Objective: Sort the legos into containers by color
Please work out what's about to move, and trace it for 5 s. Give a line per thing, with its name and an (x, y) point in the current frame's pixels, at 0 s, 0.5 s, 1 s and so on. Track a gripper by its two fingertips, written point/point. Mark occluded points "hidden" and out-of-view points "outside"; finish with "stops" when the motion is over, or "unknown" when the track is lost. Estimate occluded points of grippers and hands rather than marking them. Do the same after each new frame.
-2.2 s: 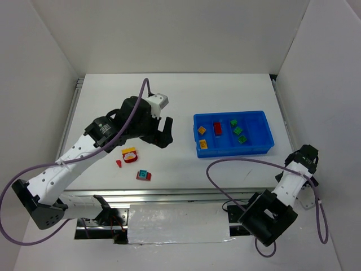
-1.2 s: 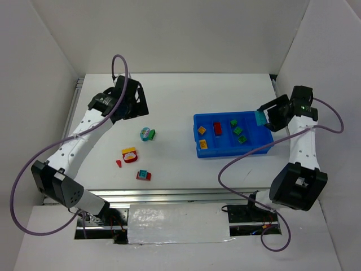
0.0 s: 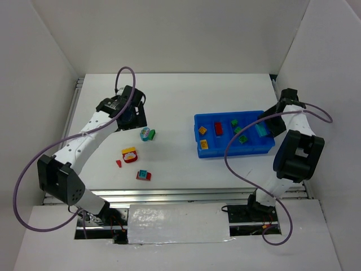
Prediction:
long teal brick: (262, 129) (254, 126) (251, 125) (251, 125) (251, 125) (251, 125) hidden hidden hidden hidden hidden
rounded teal printed brick: (146, 134) (146, 134) (146, 134) (146, 134) (149, 135) (181, 124) hidden hidden hidden (194, 119) (191, 120)
green brick: (152, 135) (152, 135) (152, 135) (152, 135) (155, 134) (185, 124) (193, 121) (193, 121) (195, 121) (199, 125) (196, 127)
robot's left gripper: (120, 129)/(140, 125) (117, 125)/(138, 122) (133, 125)/(151, 122) (139, 132)/(155, 131) (142, 136)/(155, 135) (177, 115)/(187, 123) (184, 121)/(193, 131) (183, 120)/(191, 130) (176, 111)/(190, 123) (170, 107)/(182, 118) (180, 115)/(188, 124)
robot's right gripper: (259, 125)/(267, 136) (257, 111)/(268, 125) (208, 111)/(224, 120) (208, 109)/(225, 117) (207, 115)/(223, 122) (203, 102)/(213, 112) (185, 113)/(193, 120) (185, 123)/(190, 127) (191, 117)/(194, 119) (200, 120)/(201, 120) (195, 125)/(194, 123)

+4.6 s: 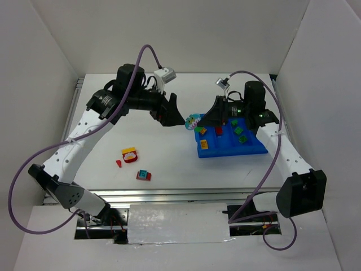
rounded teal printed brick: (192, 121) (190, 119) (187, 118) (179, 107) (171, 96) (179, 104) (187, 112) (186, 110) (185, 109) (186, 108) (219, 112)
green brick: (198, 128) (196, 126) (192, 126) (220, 126) (247, 128) (239, 135) stops
robot's left gripper: (174, 111)/(185, 122) (184, 116)/(190, 124) (183, 117)/(187, 121) (168, 91)/(173, 92) (168, 98)/(174, 99) (177, 107)/(181, 109) (187, 115)/(189, 118) (187, 113)/(188, 116) (186, 110)/(187, 113) (187, 113)/(188, 115) (161, 99)/(177, 99)
robot's right gripper: (197, 124)/(197, 122) (194, 123)/(193, 120) (191, 123)/(191, 121) (211, 115)/(215, 117) (245, 123)/(251, 129) (230, 107)/(243, 119) (190, 106)/(190, 106) (197, 103)/(198, 104) (195, 106)/(197, 106) (185, 107)/(185, 106) (211, 97)/(214, 99)

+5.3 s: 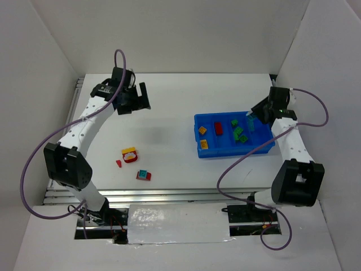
rounded teal printed brick: (252, 116) (258, 130) (258, 130) (258, 130) (258, 130) hidden hidden hidden hidden hidden hidden
small square teal brick: (143, 174) (143, 174) (143, 174) (143, 174) (144, 171) (157, 151) (170, 132) (176, 120) (175, 117) (176, 117) (187, 115)
curved red brick: (144, 176) (144, 176) (144, 176) (144, 176) (145, 173) (156, 154) (167, 134) (171, 123) (169, 120) (170, 120) (168, 118)
robot's left gripper: (131, 112)/(150, 108) (123, 127)/(143, 123) (106, 134)/(125, 126) (79, 139)/(96, 126) (81, 142)/(99, 129) (86, 144)/(104, 132) (115, 138)/(131, 129) (164, 122)/(168, 125) (169, 121)/(172, 124) (171, 117)/(172, 118) (170, 117)/(171, 118)
robot's right gripper: (253, 110)/(257, 116) (257, 119)/(269, 133) (169, 121)/(186, 117) (141, 172)/(150, 159) (138, 181)/(145, 166) (139, 171)/(142, 165) (160, 136)/(165, 134) (170, 115)/(173, 116) (170, 110)/(171, 111) (170, 111)/(171, 111) (182, 115)/(183, 115)

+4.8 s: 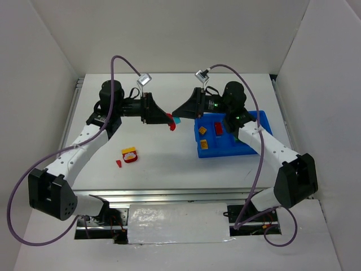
small square teal brick: (177, 119) (200, 110) (255, 120) (254, 136) hidden hidden (254, 137) (254, 137) hidden hidden hidden
curved red brick: (171, 122) (164, 112) (157, 115) (161, 118) (172, 113) (175, 110) (193, 109) (209, 119) (216, 131) (223, 143) (223, 143)
robot's left gripper: (171, 119)/(172, 120) (163, 109)/(166, 109) (153, 113)/(159, 113) (159, 115)/(164, 116) (172, 110)/(175, 111) (176, 107)/(178, 107) (185, 103)/(189, 103) (216, 131)/(222, 132) (217, 124)/(230, 127) (166, 93)/(183, 89) (118, 140)/(136, 135)
robot's right gripper: (173, 113)/(173, 113) (200, 104)/(203, 106) (257, 120)/(262, 125) (245, 107)/(257, 120) (172, 131)/(171, 129) (172, 123)/(172, 121) (190, 118)/(198, 118) (240, 120)/(256, 131) (241, 131)/(259, 141) (228, 130)/(246, 137) (200, 131)/(218, 134)

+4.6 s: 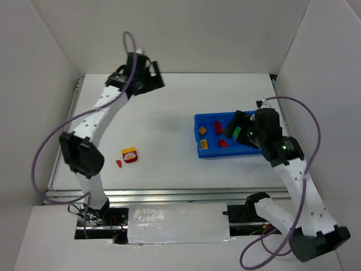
long yellow brick: (129, 150) (129, 150) (129, 150) (130, 150) hidden hidden (188, 129) (188, 127) (208, 113) (203, 110) (198, 112)
rounded red flower brick: (130, 157) (130, 157) (130, 157) (131, 156) (156, 138) (185, 138) (187, 138) (185, 136) (200, 114) (194, 110) (188, 113)
robot's left gripper: (146, 91)/(164, 85) (118, 143)/(136, 137) (120, 151)/(137, 147) (124, 153)/(137, 150) (154, 130)/(167, 132) (185, 125)/(194, 135) (188, 125)/(196, 137) (184, 120)/(196, 133) (158, 100)/(171, 99) (180, 109)/(182, 111) (189, 111)/(189, 112)
robot's right gripper: (223, 131)/(241, 138) (198, 130)/(216, 133) (194, 130)/(212, 133) (194, 130)/(212, 134) (202, 115)/(216, 124) (190, 117)/(201, 126) (187, 131)/(192, 134) (189, 128)/(192, 131) (204, 114)/(207, 116) (202, 110)/(201, 110) (193, 115)/(192, 114)

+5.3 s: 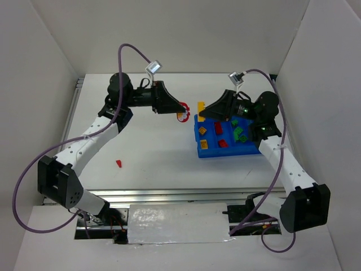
long yellow brick: (201, 111) (205, 130) (207, 146) (207, 148) (207, 148) hidden hidden hidden hidden hidden hidden
rounded red flower brick: (183, 112) (171, 109) (168, 107) (206, 113) (220, 126) (223, 135) stops
tiny red wedge piece: (119, 164) (119, 164) (119, 164) (119, 164) hidden hidden (119, 164) (119, 163) (120, 163) (152, 143) (201, 113)
robot's left gripper: (184, 107)/(185, 108) (159, 102)/(163, 102) (163, 103)/(168, 102) (208, 113)/(213, 113) (217, 120)/(225, 119) (204, 109)/(218, 107) (111, 137)/(128, 129) (113, 164)/(126, 157) (116, 164)/(123, 160) (127, 145)/(132, 143) (203, 104)/(206, 103)
robot's right gripper: (200, 112)/(200, 111) (203, 128)/(208, 130) (200, 123)/(216, 128) (241, 107)/(256, 120) (244, 124)/(259, 138) (241, 127)/(257, 139) (222, 128)/(238, 139) (218, 128)/(234, 137) (218, 127)/(233, 136) (221, 123)/(237, 133) (241, 118)/(257, 131)

